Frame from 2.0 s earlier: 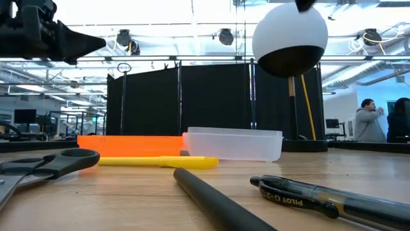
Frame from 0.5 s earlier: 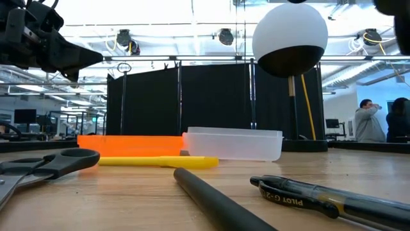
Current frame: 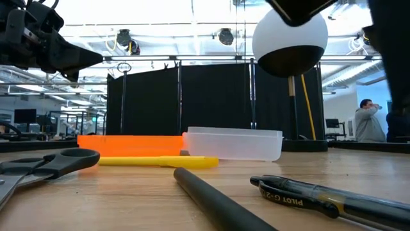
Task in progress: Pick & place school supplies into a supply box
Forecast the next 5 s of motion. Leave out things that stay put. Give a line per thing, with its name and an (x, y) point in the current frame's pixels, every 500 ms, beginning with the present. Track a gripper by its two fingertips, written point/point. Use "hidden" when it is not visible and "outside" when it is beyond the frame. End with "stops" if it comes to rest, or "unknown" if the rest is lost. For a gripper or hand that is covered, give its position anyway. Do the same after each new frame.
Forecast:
black Pilot gel pen: (343, 202) (383, 187) hidden (398, 180) (376, 159) (339, 125) (287, 106) (225, 98) hidden hidden hidden
robot's left gripper: (103, 58)/(101, 57) (102, 61)/(101, 60) (102, 61)/(101, 59) (101, 67)/(100, 65) (101, 68)/(100, 67) (101, 69)/(100, 68) (101, 70)/(100, 68) (101, 70)/(100, 69) (99, 77)/(98, 76) stops
robot's right gripper: outside outside outside outside outside outside (303, 68)/(305, 70) (220, 78)/(222, 79) (218, 127)/(220, 128) (215, 138)/(222, 143) (212, 64)/(216, 70)

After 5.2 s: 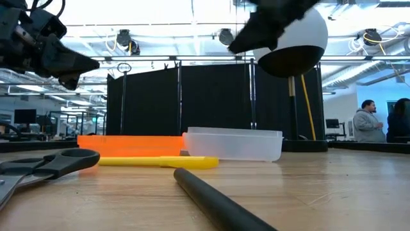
yellow highlighter: (158, 162) (158, 162) (158, 162) (158, 162) (158, 162) (158, 162) (158, 162) (158, 162) (161, 163) (180, 164) (242, 164)
dark gray marker: (221, 203) (221, 203) (221, 203) (221, 203) (221, 203) (221, 203) (221, 203) (221, 203) (221, 203) (223, 203) (233, 205)
robot's left gripper: (99, 64)/(98, 63) (96, 45)/(94, 44) (103, 79)/(102, 77) (127, 59)/(127, 57) (183, 81)/(184, 80) (158, 138)/(149, 144) (150, 148)/(138, 155) (164, 168)/(156, 178) (153, 188)/(152, 189) (184, 160)/(184, 160) (264, 52)/(265, 51)
robot's right gripper: (229, 49)/(230, 50) (283, 52)/(283, 52) (295, 56)/(295, 56) (298, 51)/(298, 51) (300, 47)/(300, 47) (300, 48)/(300, 48) (301, 51)/(301, 51) stops

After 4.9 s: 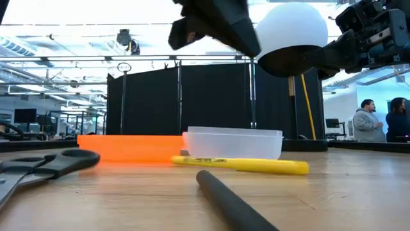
yellow highlighter: (241, 164) (245, 165) (245, 165) (245, 165) (245, 165) (245, 165) (253, 166) (263, 166) stops
robot's left gripper: (259, 56)/(259, 56) (256, 63)/(258, 59) (287, 108)/(288, 101) (259, 141)/(243, 156) (262, 145)/(243, 158) (265, 166)/(251, 180) (287, 164)/(287, 166) (294, 105)/(294, 105) (281, 93)/(278, 96) (293, 96)/(292, 98) (236, 129)/(235, 131)
robot's right gripper: (301, 56)/(301, 56) (302, 58)/(302, 58) (301, 55)/(301, 55) (301, 56)/(301, 56) (301, 57)/(301, 57) (302, 57)/(302, 57) (302, 59)/(302, 59) (302, 61)/(302, 61) (302, 61)/(302, 61) (304, 67)/(304, 67) (303, 66)/(303, 66)

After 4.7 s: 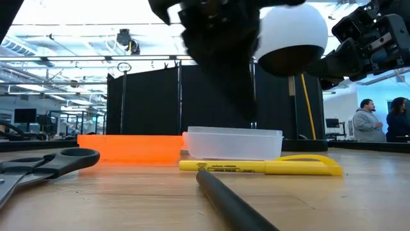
yellow highlighter: (263, 166) (263, 166) (263, 167) (268, 167) (281, 162) stops
robot's left gripper: (260, 117)/(260, 118) (238, 133)/(236, 137) (235, 176)/(233, 188) (223, 203)/(224, 205) (254, 105)/(254, 105) (239, 64)/(239, 64) (177, 15)/(177, 15) (130, 59)/(130, 59) (124, 69)/(123, 67) (123, 74)/(122, 73) (123, 74)/(122, 73)
robot's right gripper: (304, 67)/(304, 67) (303, 63)/(303, 63) (303, 63)/(303, 63) (303, 65)/(303, 65) (303, 66)/(303, 66) (308, 70)/(308, 70) (319, 50)/(319, 50) (293, 67)/(293, 67) (317, 64)/(312, 68) (314, 97)/(288, 106) (352, 140)/(318, 143)

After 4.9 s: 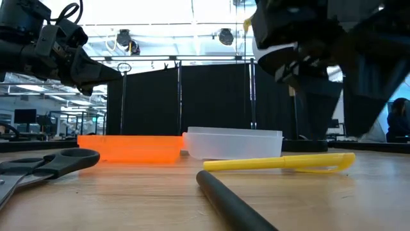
yellow highlighter: (281, 162) (281, 162) (281, 157) (281, 127) (281, 98) (246, 83) (215, 82) (229, 119) hidden hidden hidden
robot's left gripper: (123, 74)/(122, 73) (123, 74)/(122, 73) (123, 74)/(122, 73) (123, 74)/(122, 73) (123, 74)/(122, 73) (123, 74)/(122, 73) (125, 73)/(124, 72) (123, 83)/(122, 83) (122, 87)/(122, 87) (121, 90)/(121, 89) (124, 75)/(124, 73)
robot's right gripper: (357, 135)/(322, 138) (324, 157)/(299, 158) (335, 202)/(315, 197) (323, 199)/(320, 198) (309, 126)/(306, 128) (245, 54)/(243, 55) (223, 91)/(220, 89) (231, 126)/(227, 125) (229, 141)/(220, 139) (222, 107)/(212, 103) (239, 46)/(237, 46)

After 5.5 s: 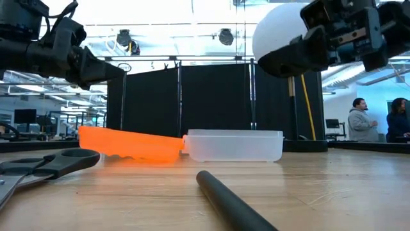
robot's left gripper: (125, 71)/(125, 70) (125, 73)/(125, 72) (125, 76)/(124, 75) (134, 56)/(132, 54) outside (253, 27)/(249, 23) (251, 80)/(226, 82) (262, 97)/(213, 120) (259, 151)/(183, 194) (245, 166)/(173, 192) (239, 208)/outside
robot's right gripper: (270, 52)/(269, 52) (283, 28)/(283, 28) (282, 45)/(282, 45) (282, 45)/(282, 45) (282, 37)/(282, 37) (282, 35)/(282, 35) (282, 30)/(282, 30) (283, 31)/(283, 31) (282, 34)/(282, 34) (282, 40)/(282, 40) (283, 48)/(283, 48)

